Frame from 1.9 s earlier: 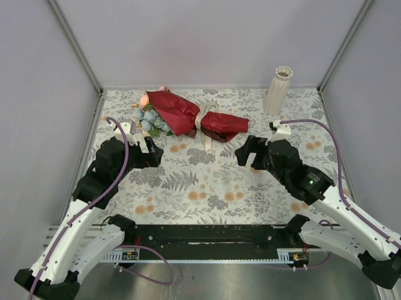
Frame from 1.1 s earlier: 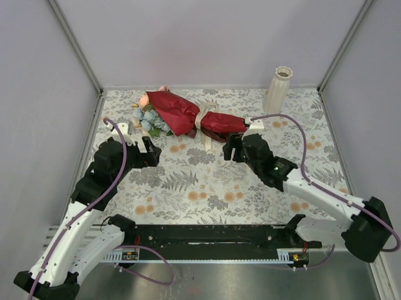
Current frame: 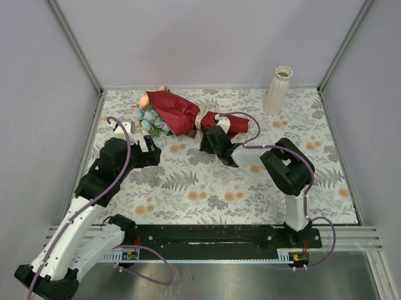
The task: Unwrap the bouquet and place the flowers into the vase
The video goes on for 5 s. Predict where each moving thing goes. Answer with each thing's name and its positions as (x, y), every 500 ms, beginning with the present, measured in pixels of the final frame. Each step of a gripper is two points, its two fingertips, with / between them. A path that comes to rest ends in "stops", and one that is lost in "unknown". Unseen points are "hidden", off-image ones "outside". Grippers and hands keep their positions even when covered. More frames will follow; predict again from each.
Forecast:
red wrapping paper: (192, 117) (192, 117) (192, 117) (192, 119) (194, 124) (197, 127) (200, 128) (202, 129) (202, 129) (202, 129) (200, 136)
cream ribbon: (204, 119) (204, 121) (204, 123) (204, 129) (203, 139) (202, 144) (202, 147) (201, 149) (201, 149) (201, 149) (194, 157)
robot's left gripper: (137, 151)/(159, 149) (136, 151)/(158, 149) (134, 150)/(156, 148) (132, 151)/(154, 148) (142, 158)/(162, 153) (146, 162)/(165, 157) (151, 166)/(170, 161) (134, 156)/(155, 151) (125, 159)/(146, 155) (129, 163)/(151, 159) (130, 162)/(152, 158)
robot's right gripper: (202, 143)/(212, 145) (217, 133)/(228, 138) (206, 117)/(221, 110) (208, 130)/(216, 121) (210, 131)/(210, 131) (200, 143)/(200, 143) (216, 138)/(217, 138) (199, 137)/(214, 127) (203, 143)/(212, 127) (204, 146)/(209, 129) (203, 138)/(205, 134)

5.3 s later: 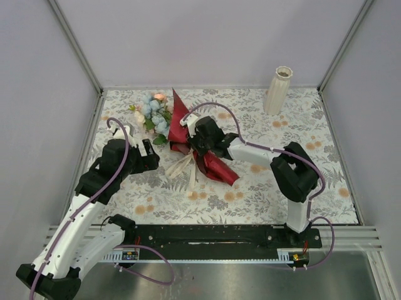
red wrapping paper: (198, 144) (207, 148) (209, 149) (209, 149) (209, 149) (209, 151) (209, 153) stops
bunch of pastel flowers: (154, 116) (182, 107) (186, 107) (186, 107) (186, 107) (187, 106) (189, 105) (193, 104) (193, 104) (195, 104) (197, 104)
cream ribbon: (185, 167) (189, 160) (195, 156) (195, 156) (195, 156) (195, 153) (194, 149) (197, 143) (200, 133) (208, 139) (213, 152)
robot's left gripper: (136, 160)/(157, 157) (143, 163)/(163, 159) (150, 166)/(169, 162) (142, 162)/(163, 160) (137, 161)/(158, 160) (136, 162)/(157, 160) (150, 168)/(168, 165) (150, 167)/(168, 164) (149, 166)/(168, 165) (152, 168)/(170, 166) (173, 154)/(188, 151)
robot's right gripper: (193, 147)/(194, 146) (201, 144)/(205, 145) (215, 136)/(225, 138) (201, 142)/(211, 144) (194, 159)/(203, 162) (196, 162)/(196, 162) (189, 143)/(189, 143) (185, 126)/(185, 126) (187, 93)/(187, 93) (217, 88)/(217, 88) (221, 144)/(221, 144)

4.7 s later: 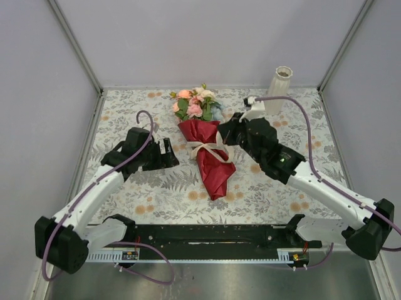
red wrapping paper: (209, 156) (210, 156) (211, 156) (210, 156) (197, 154) (193, 159) (194, 162) (194, 162) (194, 162) (196, 161) (199, 161)
cream ribbon: (213, 149) (213, 155) (212, 158) (210, 159) (197, 154) (193, 159) (194, 163) (199, 164) (202, 165) (201, 164) (201, 162)
robot's left gripper: (161, 165)/(178, 162) (181, 148)/(195, 145) (192, 152)/(199, 151) (196, 148)/(196, 148) (187, 131)/(187, 131) (184, 149)/(184, 149) (178, 157)/(178, 157) stops
robot's right gripper: (218, 125)/(218, 125) (225, 141)/(225, 141) (223, 145)/(223, 145) (223, 146)/(223, 146) (220, 147)/(220, 147) (206, 159)/(206, 159) (223, 151)/(230, 152) (200, 141)/(208, 138) (194, 156)/(200, 150) (195, 161)/(201, 155) (206, 156)/(206, 156)

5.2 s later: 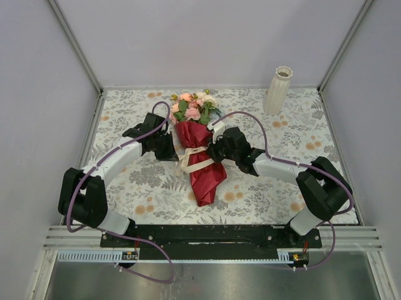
cream ribbon: (202, 161) (202, 161) (206, 160) (211, 160) (214, 160) stops
robot's left gripper: (178, 159)/(178, 159) (182, 162)/(182, 162) (178, 164)/(178, 164) (173, 165)/(173, 165) (177, 160)/(177, 160) (169, 152)/(182, 149) (171, 156)/(182, 153) (164, 160)/(174, 157) (153, 162)/(165, 160) stops
robot's right gripper: (206, 152)/(206, 152) (206, 150)/(206, 150) (226, 140)/(226, 140) (244, 134)/(244, 134) (255, 136)/(255, 136) (278, 135)/(278, 135) (262, 137)/(271, 140) (217, 141)/(224, 140) (194, 145)/(199, 142) (192, 149)/(197, 146) (190, 150)/(195, 147)

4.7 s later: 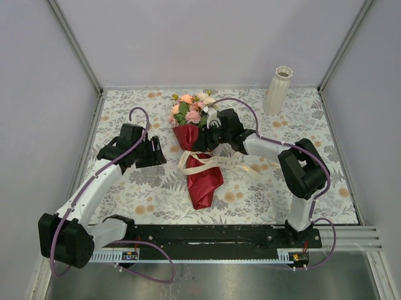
cream ribbon: (216, 161) (216, 161) (216, 161) (216, 161) (215, 161) (214, 160) (218, 150) (225, 136) (238, 141) (242, 146) (235, 149)
robot's left gripper: (153, 163)/(165, 161) (149, 161)/(161, 158) (151, 161)/(164, 158) (168, 150)/(179, 143) (176, 141)/(184, 135) (182, 141)/(182, 141) (179, 143)/(179, 143) (179, 144)/(179, 144) (180, 144)/(180, 144) (174, 122)/(188, 119) (196, 122)/(207, 133)
robot's right gripper: (192, 149)/(197, 146) (190, 152)/(195, 148) (192, 155)/(196, 151) (195, 153)/(195, 153) (194, 151)/(194, 151) (195, 149)/(195, 149) (211, 132)/(211, 132) (270, 96)/(270, 96) (309, 68)/(309, 68) (276, 88)/(276, 88) (247, 115)/(247, 115)

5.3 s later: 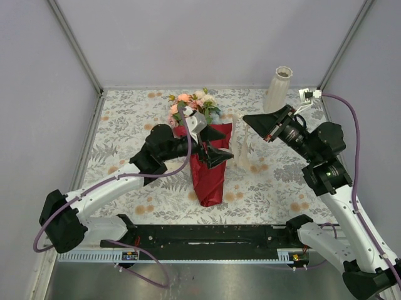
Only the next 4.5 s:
cream ribbon: (234, 149) (237, 144) (239, 143) (212, 123) (175, 90) (133, 93) (115, 121) (117, 136) (130, 136) (133, 136)
robot's left gripper: (226, 135)/(233, 153) (246, 145)/(251, 161) (246, 147)/(246, 147) (214, 84)/(214, 84) (121, 14)/(121, 14) (38, 0)/(38, 0) outside (105, 62)/(106, 62) (121, 102)/(121, 102) (115, 110)/(135, 107)
robot's right gripper: (244, 116)/(244, 116) (250, 114)/(250, 114) (256, 120)/(258, 120) (257, 129)/(270, 132) (254, 131)/(269, 134) (251, 133)/(267, 136) (249, 132)/(265, 134) (248, 138)/(263, 139) (244, 143)/(259, 145) (242, 151)/(257, 154)

